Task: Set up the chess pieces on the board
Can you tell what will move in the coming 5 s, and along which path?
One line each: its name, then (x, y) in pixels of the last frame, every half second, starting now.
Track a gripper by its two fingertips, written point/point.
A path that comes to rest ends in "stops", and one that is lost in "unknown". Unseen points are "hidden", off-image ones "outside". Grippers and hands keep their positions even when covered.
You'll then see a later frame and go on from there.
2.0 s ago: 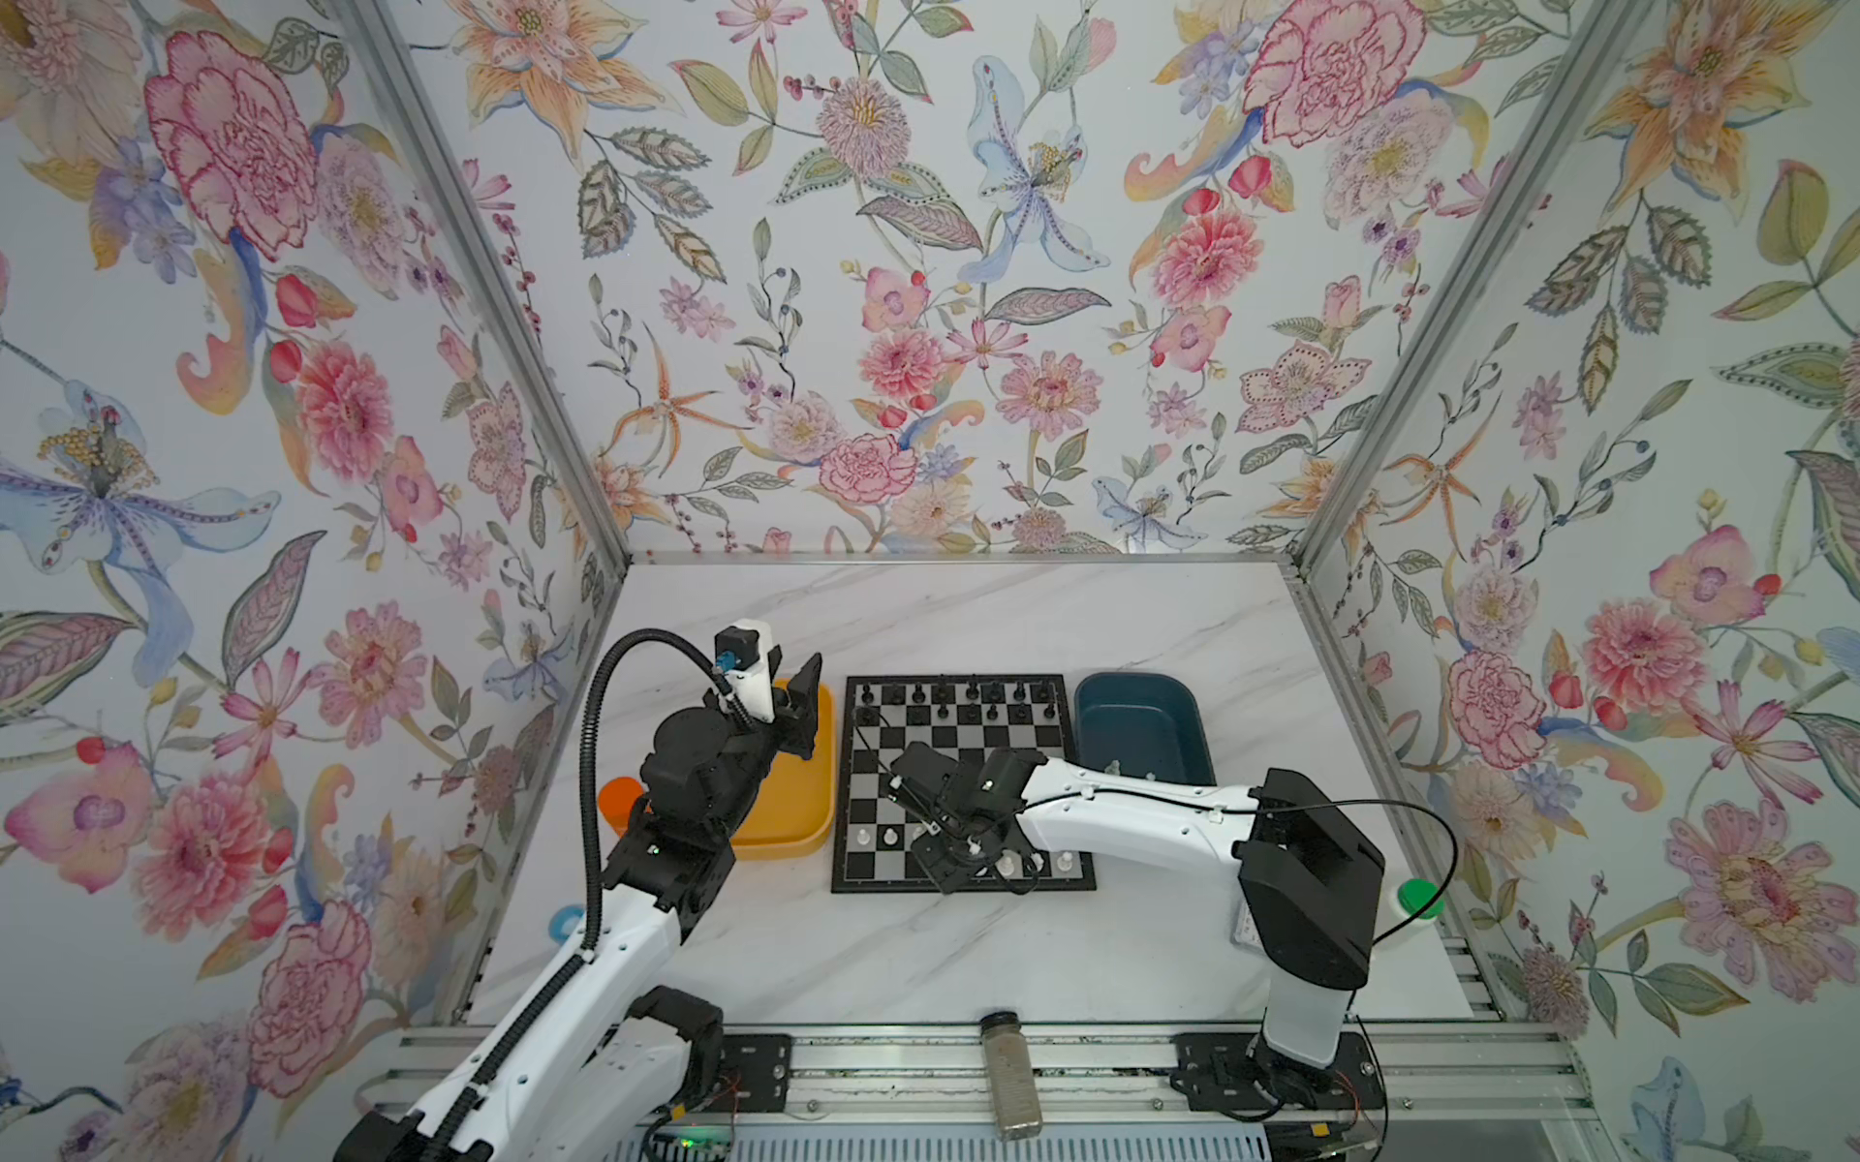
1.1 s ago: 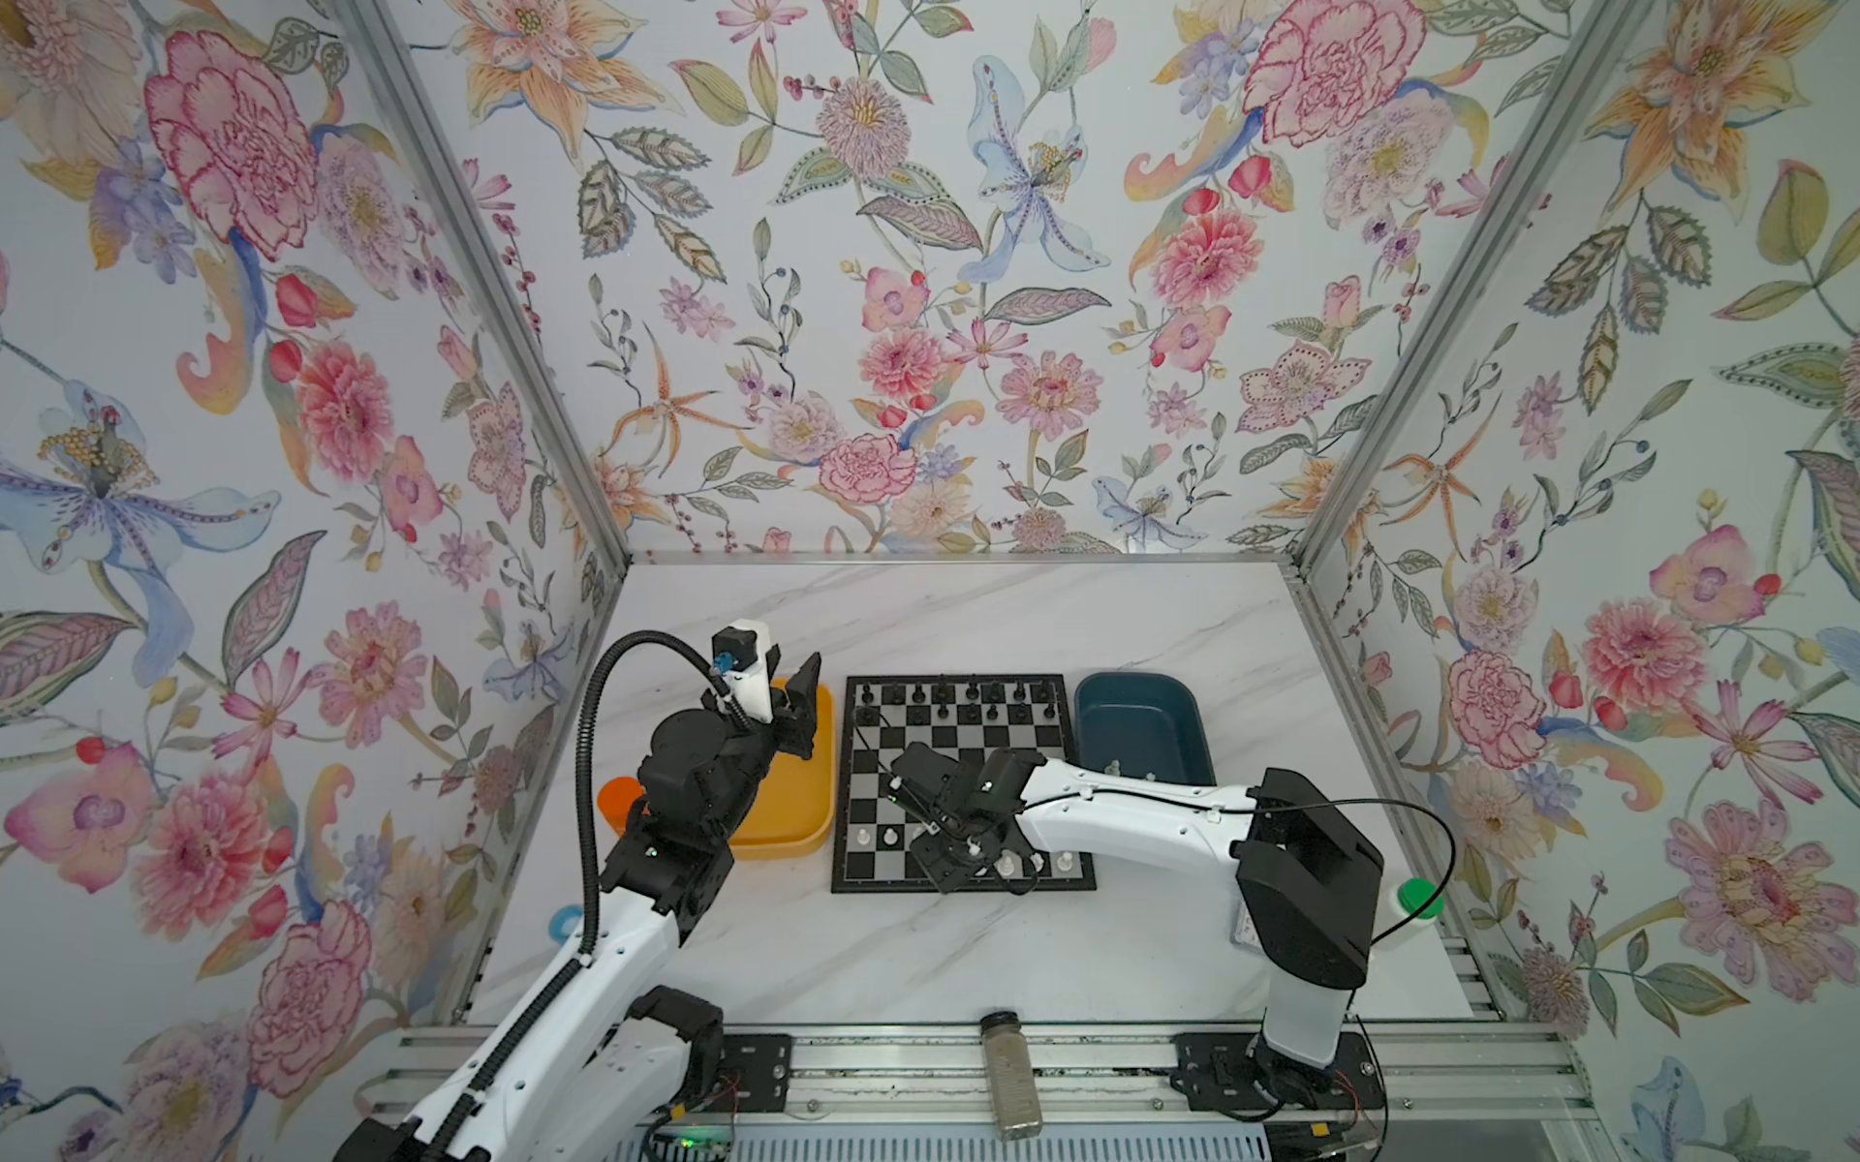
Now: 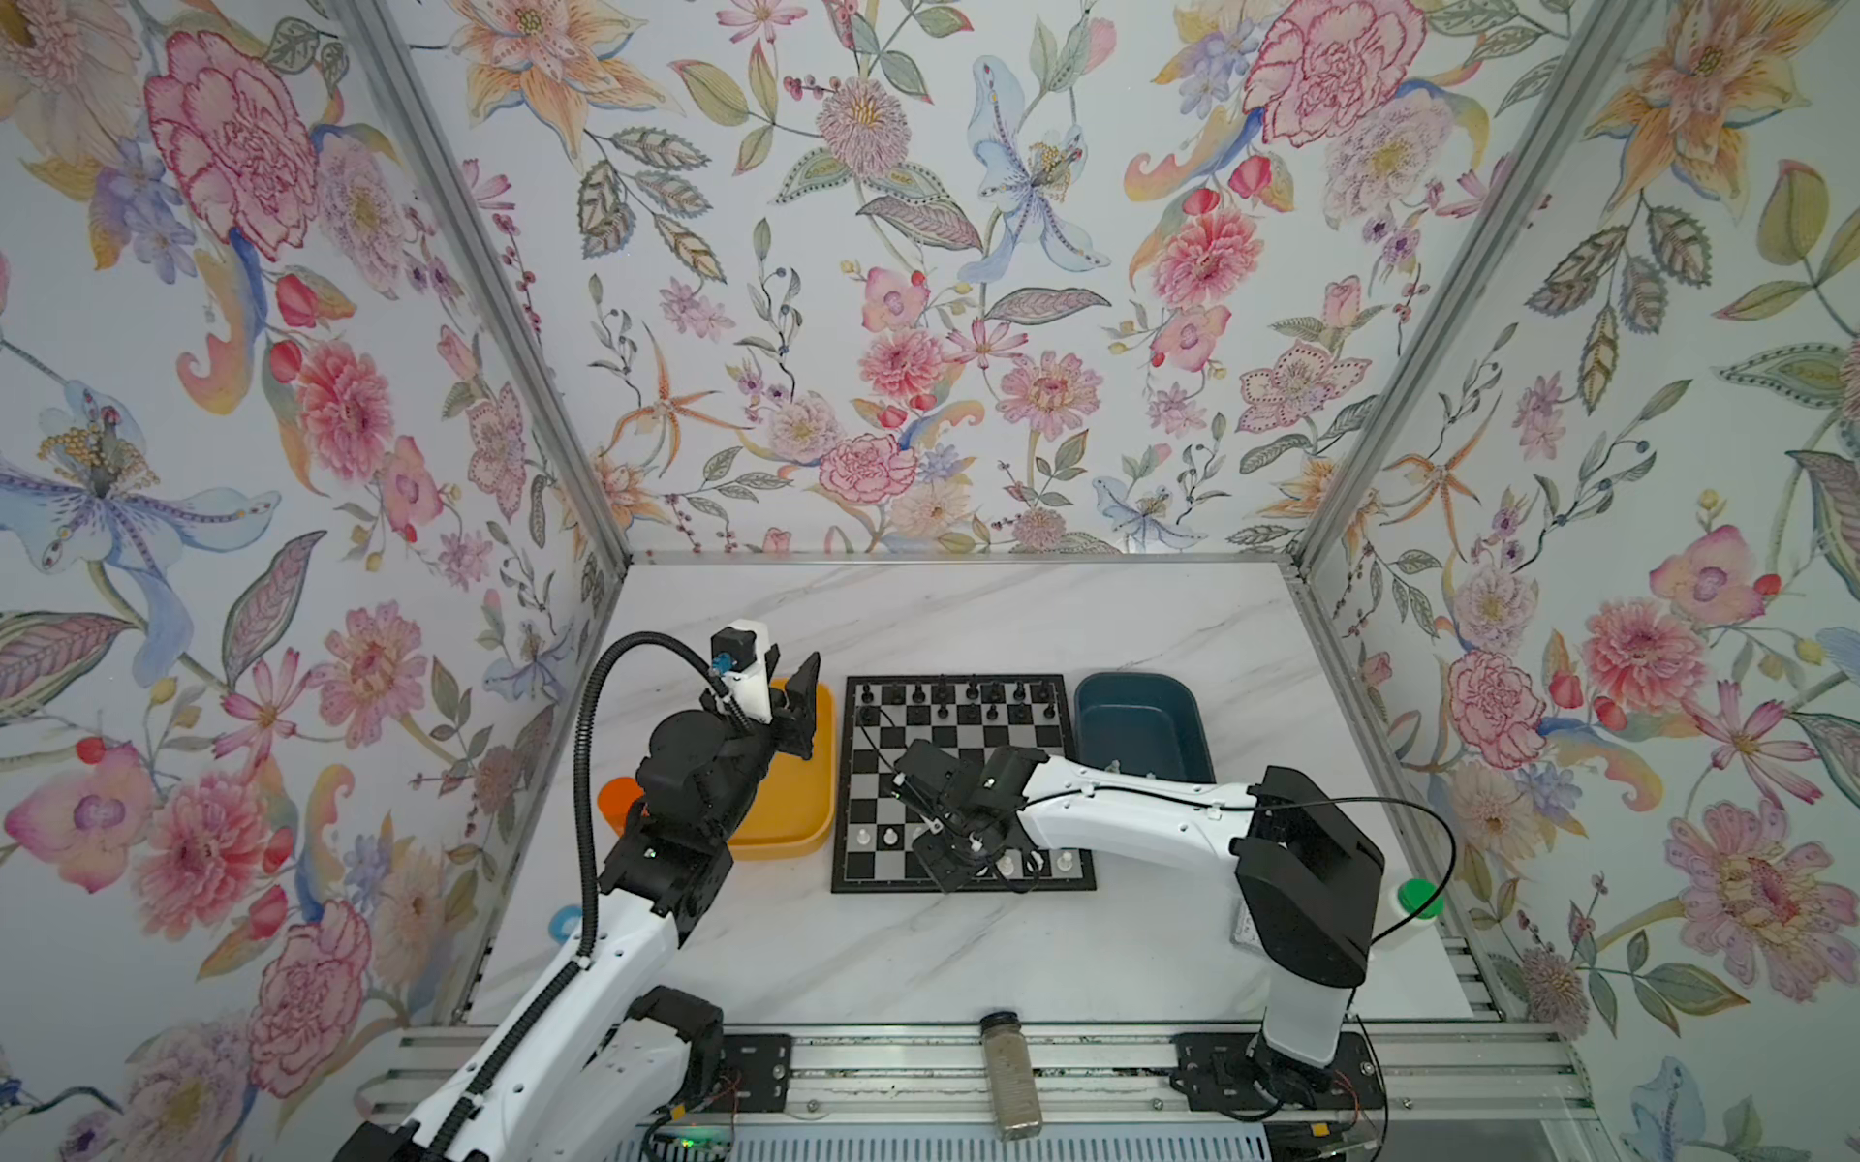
robot's left gripper: (778, 649)/(817, 656) (778, 649)/(817, 656) (778, 649)/(817, 657) (785, 656)/(828, 666) (812, 645)/(860, 663) (840, 583)/(888, 607) stops
robot's right gripper: (940, 866)/(959, 852) (940, 859)/(960, 844) (953, 821)/(978, 806) (1086, 738)/(1117, 732) (1154, 758)/(1180, 755) (1146, 796)/(1171, 797) (1138, 803)/(1162, 806) (1133, 807)/(1157, 810) stops

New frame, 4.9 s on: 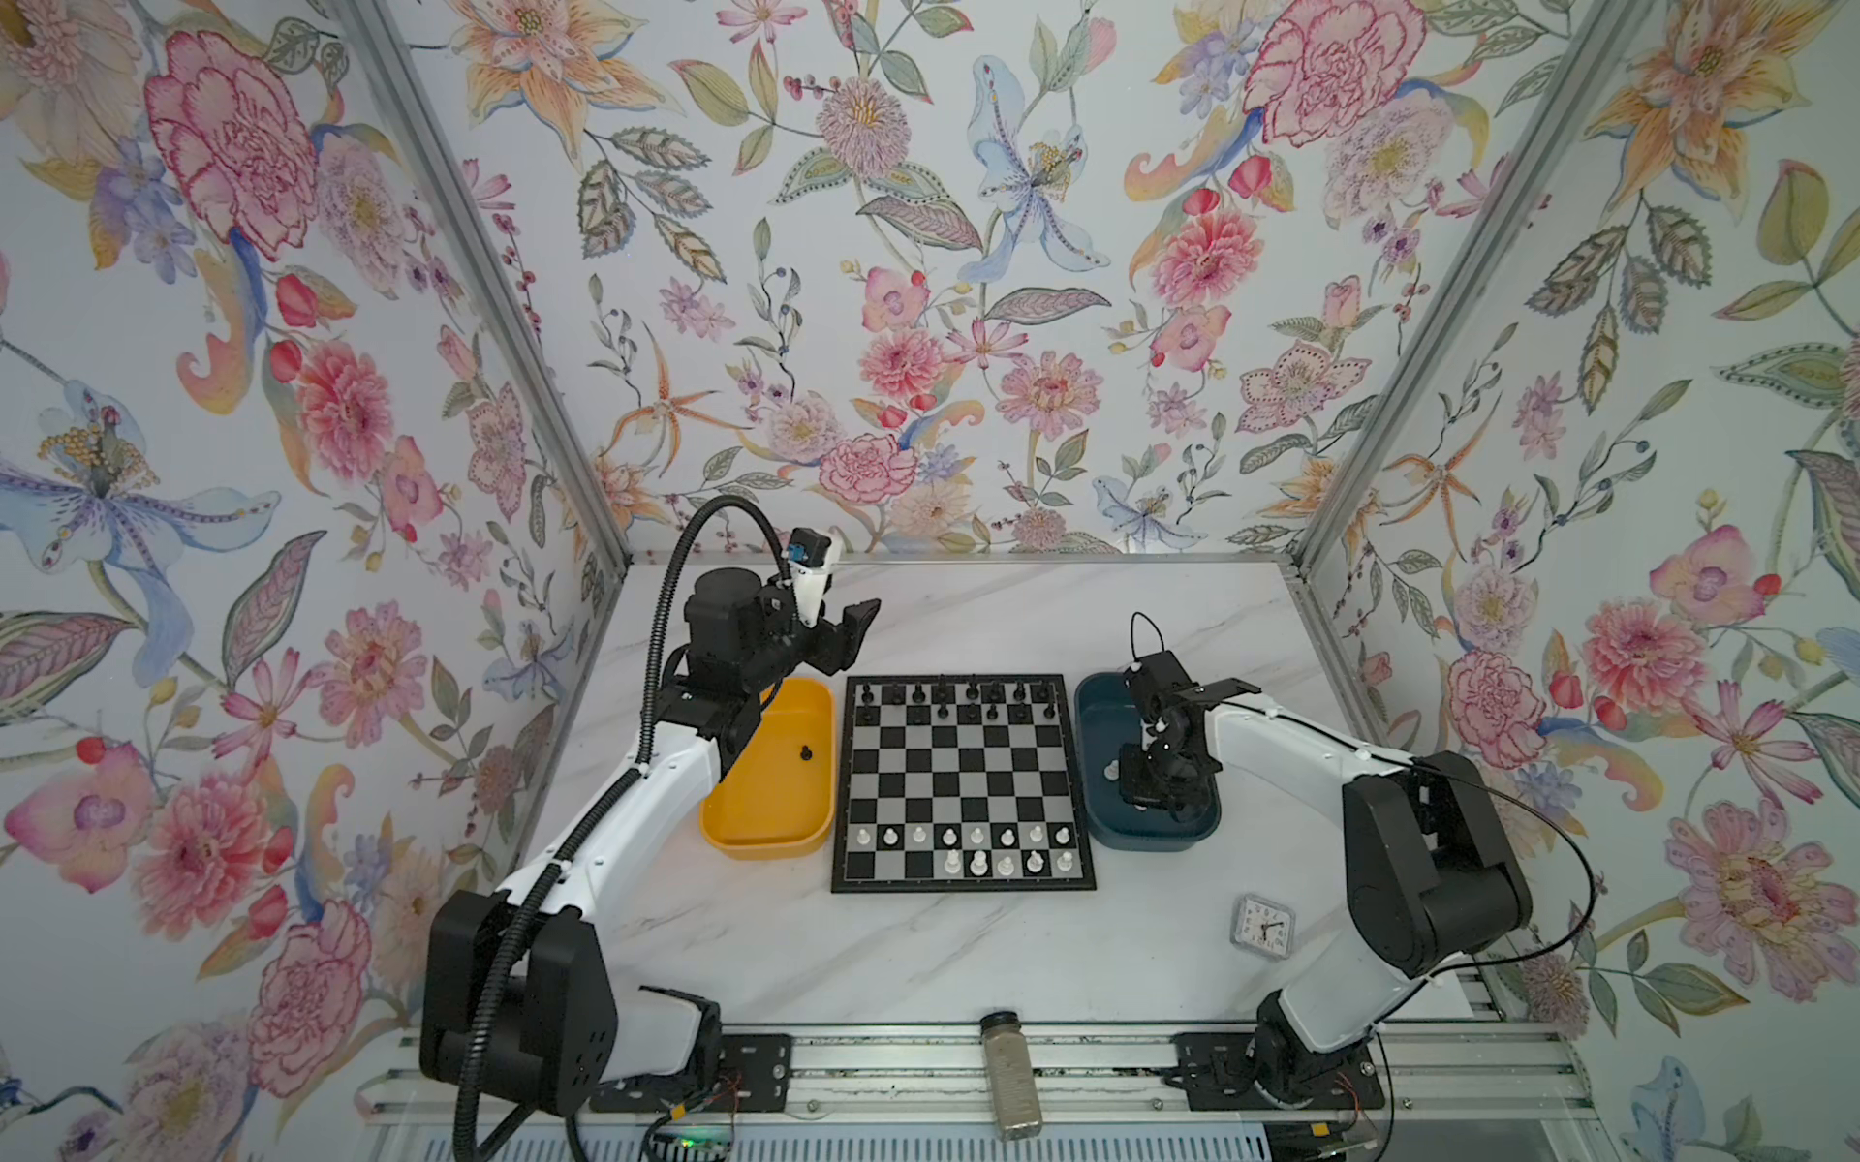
robot's left gripper: (831, 580)/(876, 603) (831, 580)/(876, 603) (829, 589)/(873, 613) (802, 598)/(846, 616) (773, 623)/(823, 636) (736, 650)/(788, 652) (693, 666)/(748, 662) (674, 673)/(731, 666) stops
robot's right gripper: (1141, 801)/(1148, 803) (1143, 796)/(1147, 796) (1149, 777)/(1152, 777) (1076, 747)/(1079, 746) (958, 784)/(961, 783) (904, 842)/(907, 840) (893, 867)/(896, 865) stops

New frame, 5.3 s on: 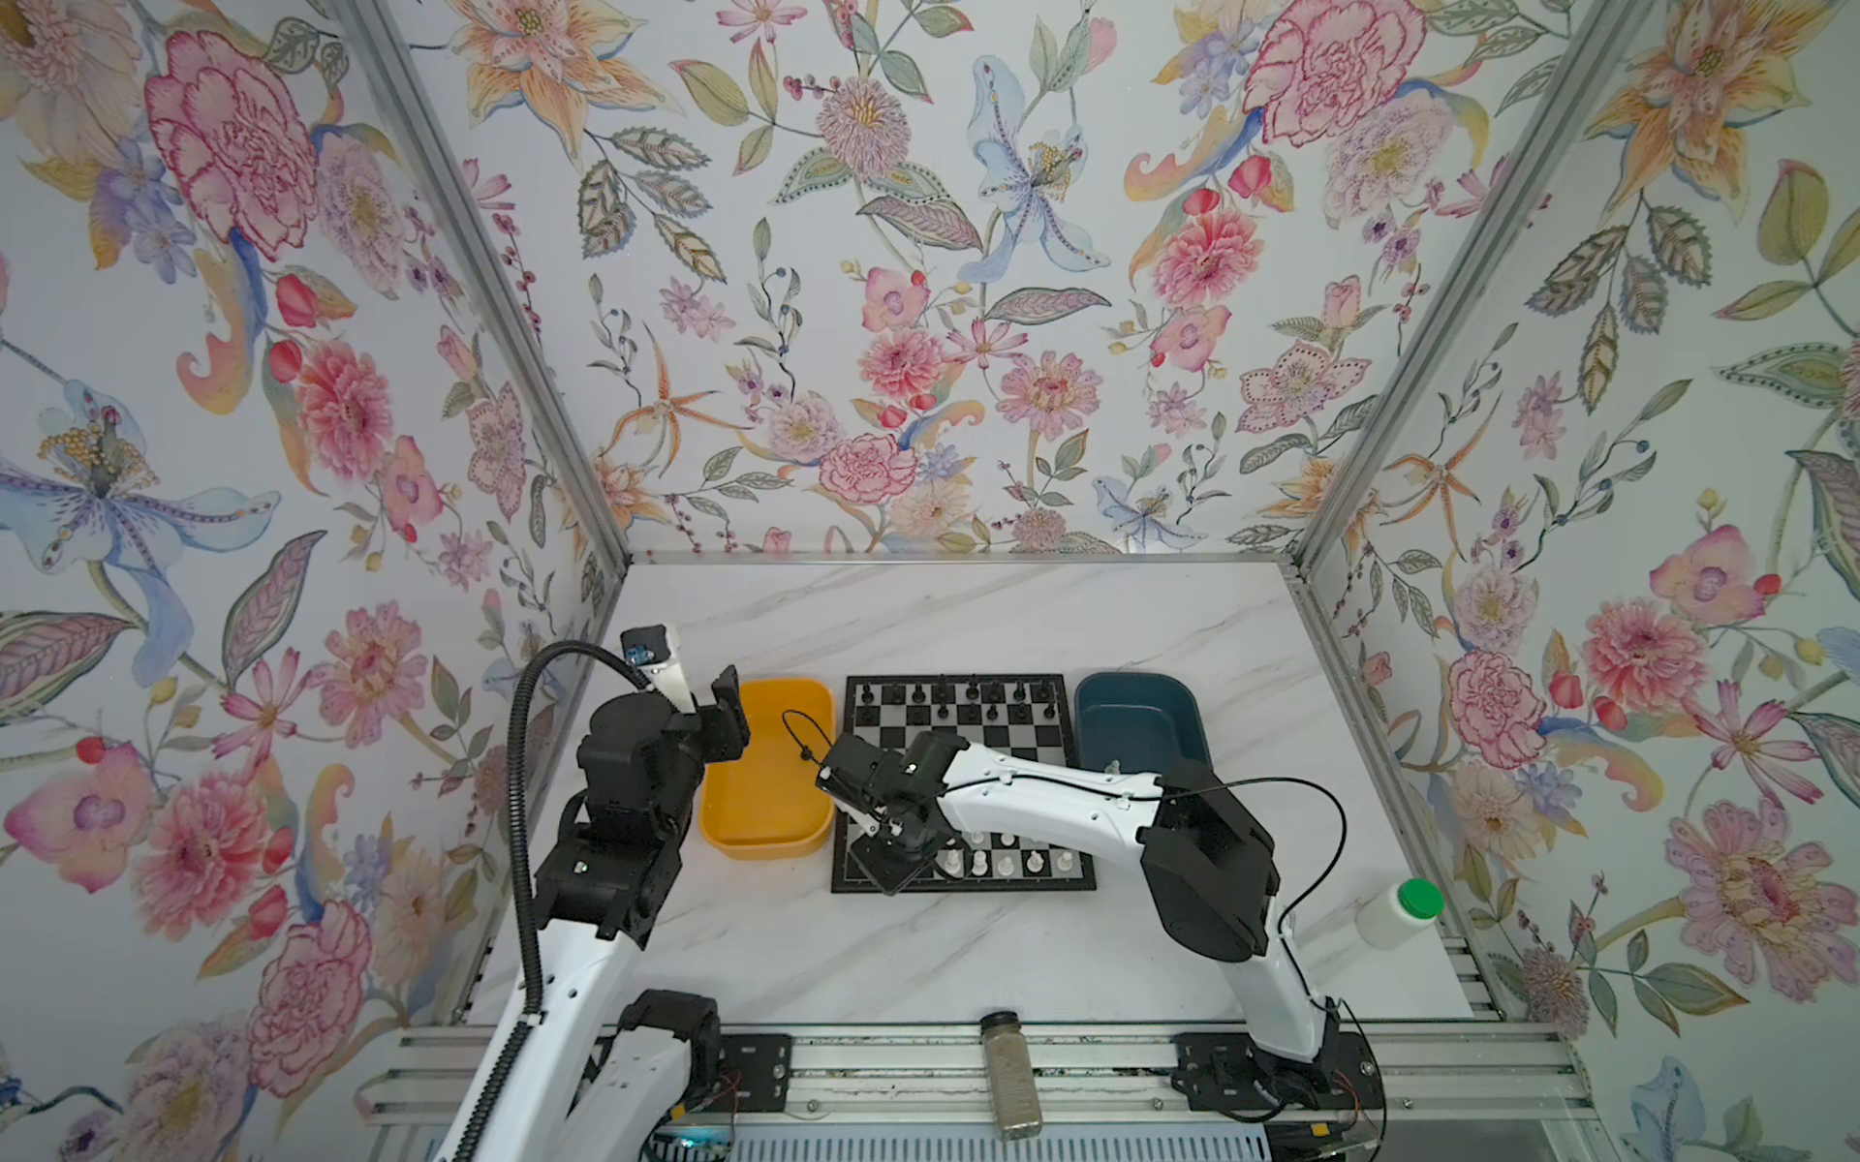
robot's left gripper: (675, 678)/(732, 671) (676, 679)/(732, 672) (677, 681)/(733, 674) (677, 681)/(733, 674) (676, 681)/(733, 674) (696, 677)/(751, 673) (773, 666)/(819, 677) (805, 667)/(845, 681) (827, 674)/(867, 690) stops
robot's right gripper: (888, 873)/(893, 869) (886, 880)/(895, 872) (884, 881)/(897, 871) (892, 888)/(906, 876) (895, 865)/(912, 852) (1023, 755)/(1042, 748) (1128, 753)/(1149, 750) (1125, 754)/(1144, 752) (1115, 759)/(1132, 757) stops

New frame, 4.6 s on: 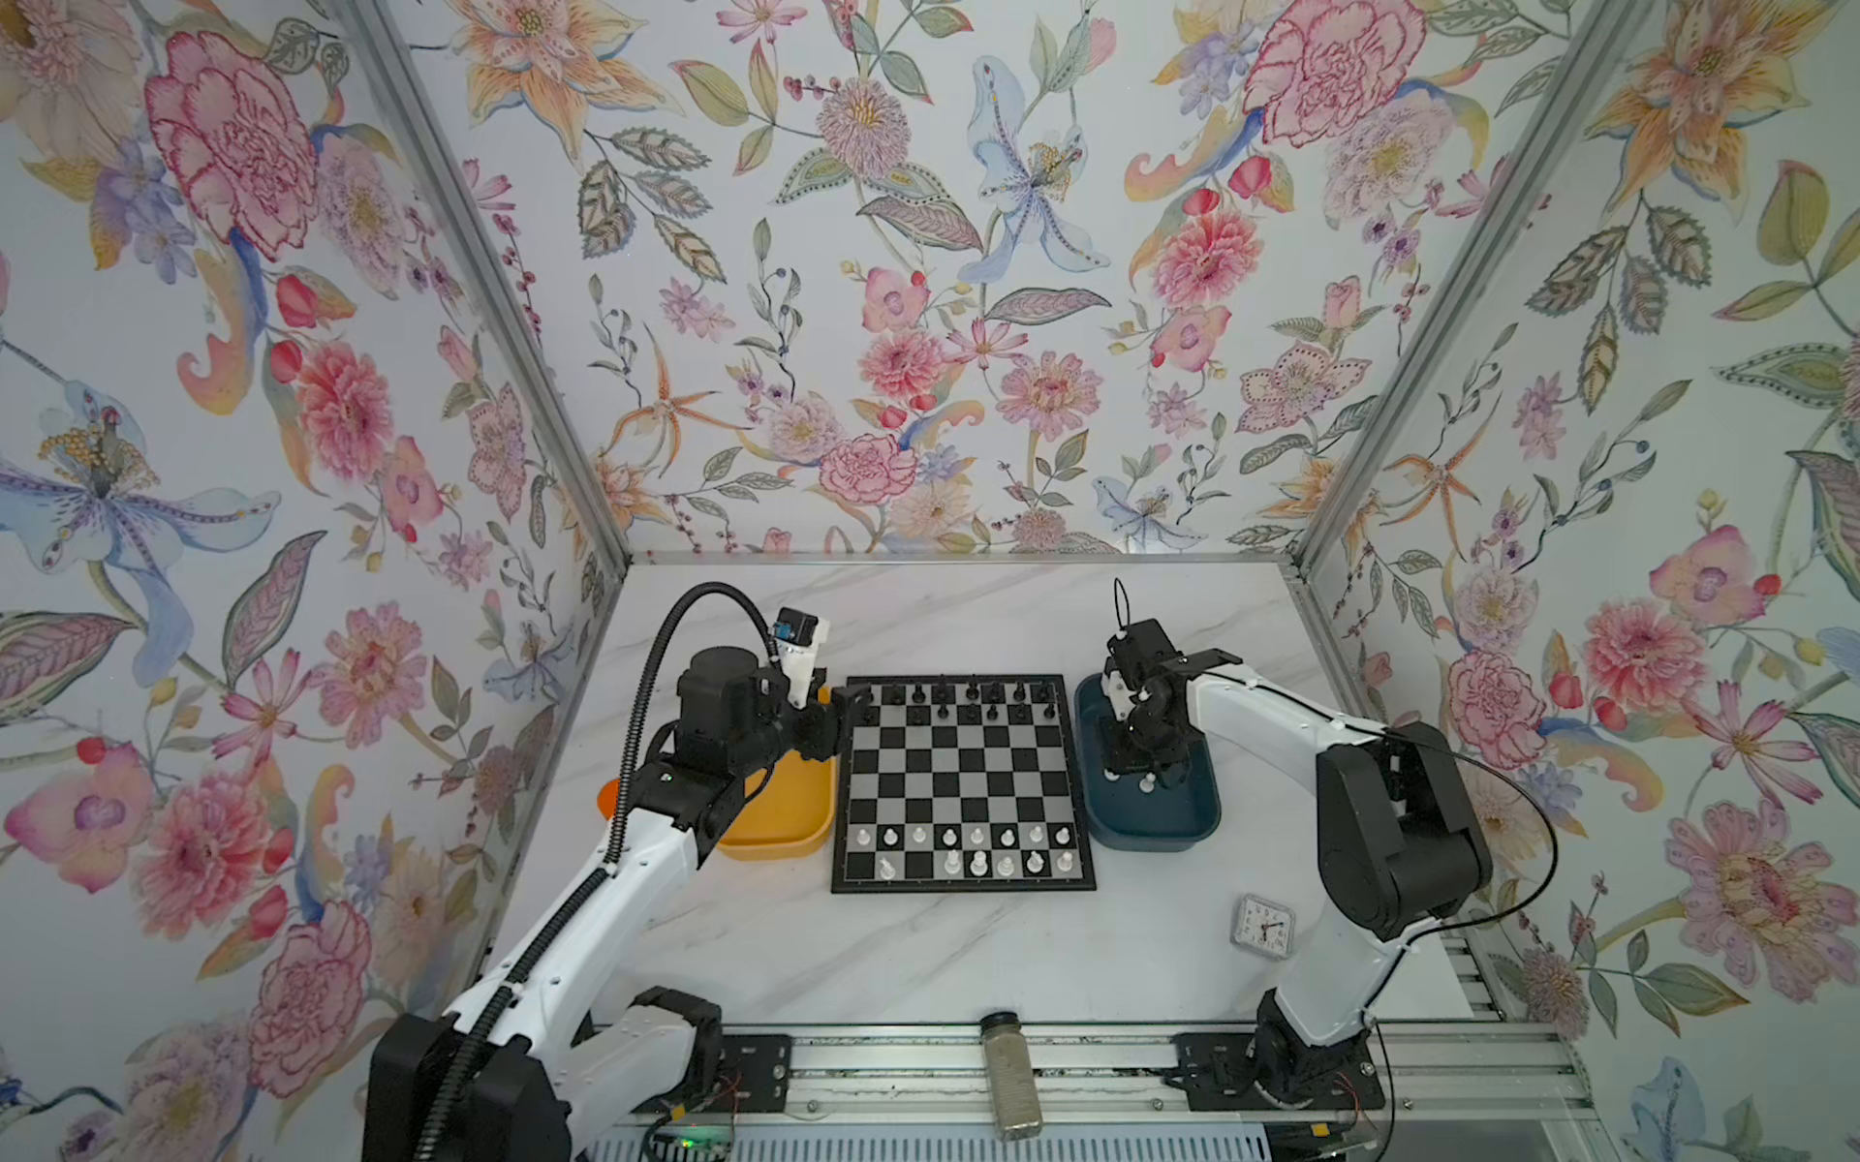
robot's left gripper: (829, 675)/(870, 691) (827, 676)/(869, 693) (825, 676)/(867, 693) (824, 675)/(866, 692) (805, 668)/(850, 684) (769, 664)/(821, 675) (740, 667)/(796, 673) stops
robot's right gripper: (1108, 766)/(1125, 765) (1109, 766)/(1124, 765) (1108, 769)/(1119, 768) (1113, 764)/(1118, 763) (1040, 735)/(1045, 733) (937, 840)/(941, 837) (921, 863)/(925, 859) stops

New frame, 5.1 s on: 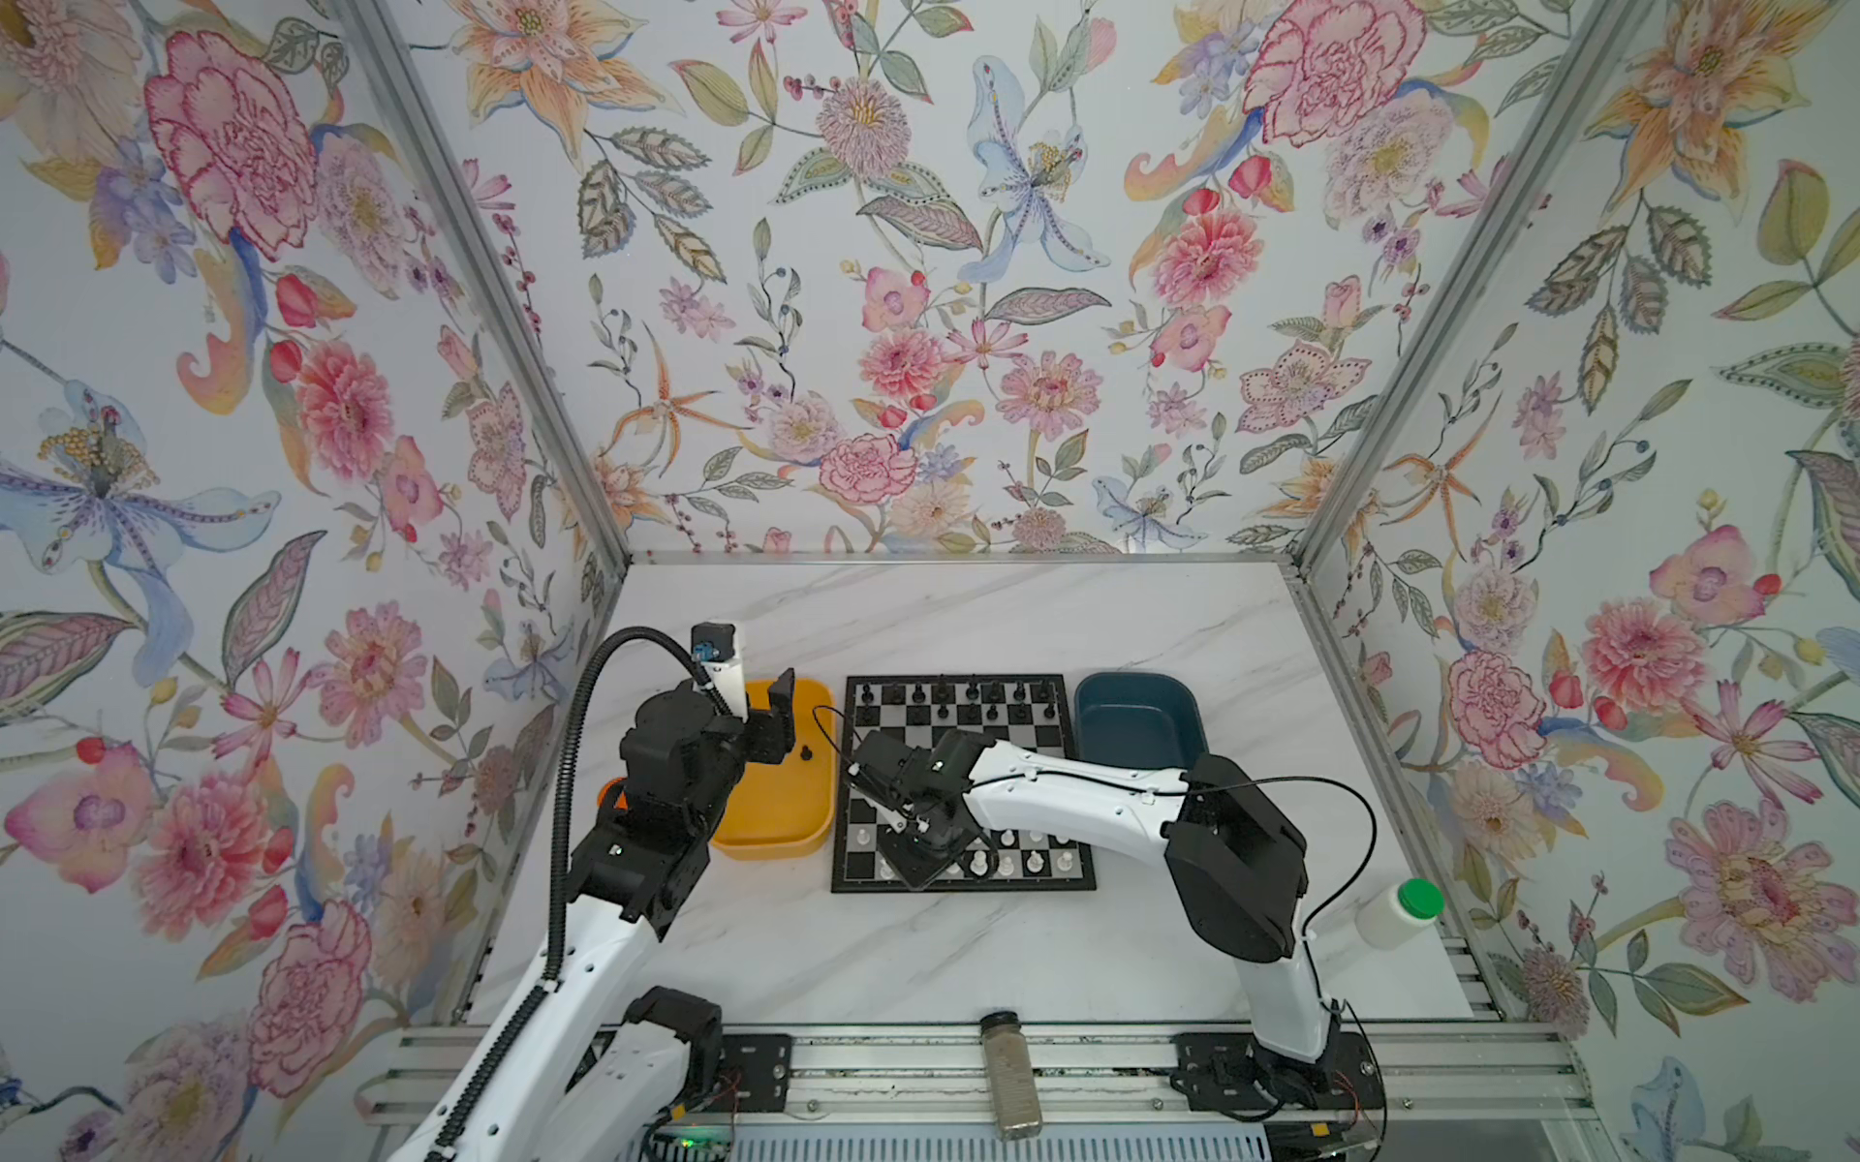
robot's left gripper: (736, 668)/(793, 674) (736, 669)/(793, 675) (736, 669)/(793, 675) (736, 669)/(793, 675) (736, 669)/(793, 675) (737, 683)/(792, 687) (740, 693)/(790, 698) (751, 726)/(791, 730) (772, 739)/(802, 741) (784, 743)/(809, 745) (787, 746)/(809, 747)
robot's right gripper: (915, 870)/(923, 863) (913, 874)/(926, 863) (912, 875)/(927, 863) (910, 868)/(926, 855) (912, 849)/(929, 836) (982, 754)/(1003, 745) (1090, 702)/(1116, 700) stops

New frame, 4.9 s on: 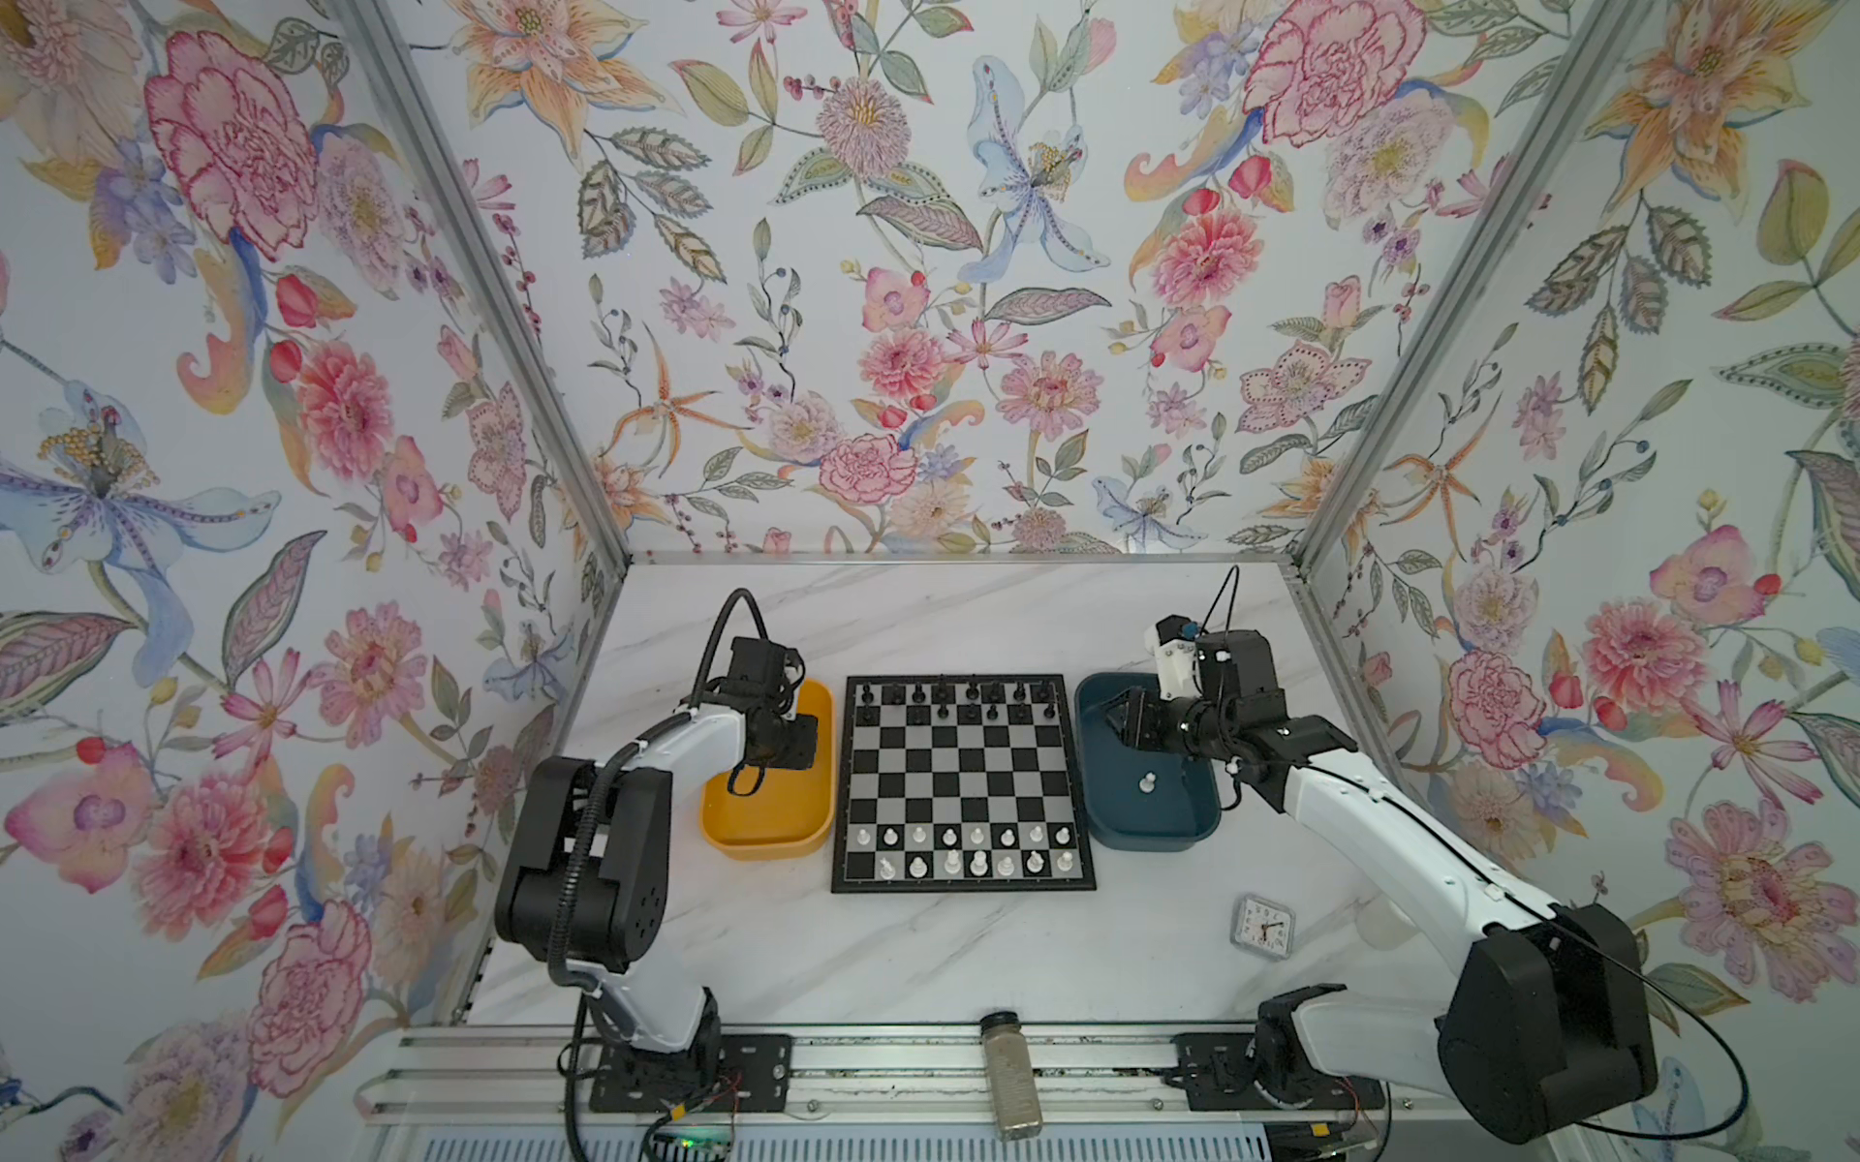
robot's left gripper: (787, 746)/(809, 747) (792, 744)/(811, 745) (799, 744)/(813, 745) (804, 746)/(810, 746) (804, 730)/(810, 730) (853, 664)/(858, 666) (880, 693)/(886, 695) (887, 699)/(892, 700) stops

